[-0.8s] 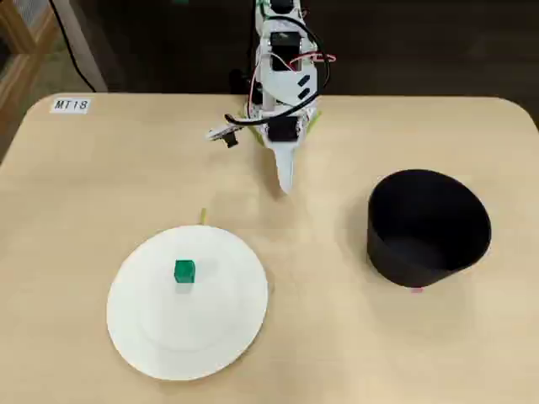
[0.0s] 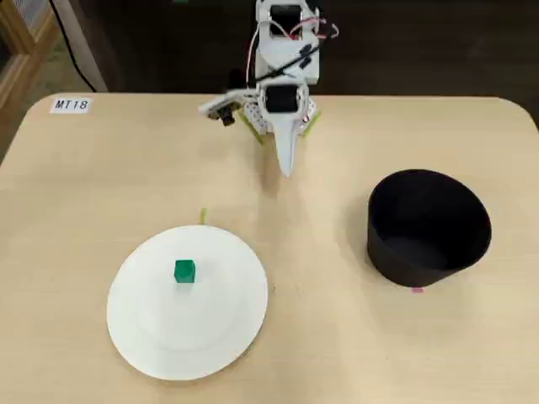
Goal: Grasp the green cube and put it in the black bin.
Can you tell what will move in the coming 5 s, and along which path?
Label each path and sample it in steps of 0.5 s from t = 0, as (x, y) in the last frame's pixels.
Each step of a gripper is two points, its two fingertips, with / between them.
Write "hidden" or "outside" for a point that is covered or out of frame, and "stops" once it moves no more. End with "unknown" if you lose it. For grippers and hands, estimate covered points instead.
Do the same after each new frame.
green cube: (184, 271) (184, 271) (184, 271) (184, 271) (184, 271) (184, 271) (184, 271) (185, 273) (186, 272) (202, 231) (312, 182)
white robot gripper: (287, 176)/(287, 172) (255, 197)/(256, 193) (223, 219)/(224, 214) (194, 242)/(197, 236) (183, 270)/(193, 249) (173, 283)/(189, 250) (168, 290)/(188, 252) (174, 295)/(191, 260) (178, 288)/(191, 263) (192, 246)/(203, 225) (309, 199)/(309, 179)

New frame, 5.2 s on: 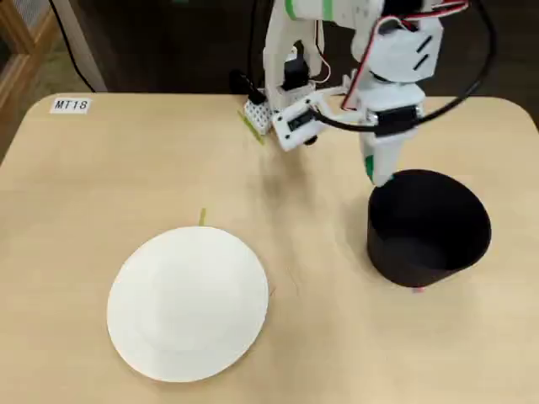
green cube: (379, 167) (434, 186) (442, 210) (429, 232) (416, 254) (408, 267) stops
white robot gripper: (381, 185)/(374, 167) (442, 204)/(426, 187) (451, 228)/(433, 210) (389, 196)/(378, 183) (327, 165)/(323, 156) (290, 154)/(289, 150) (288, 177)/(287, 172) (287, 184)/(287, 179) stops

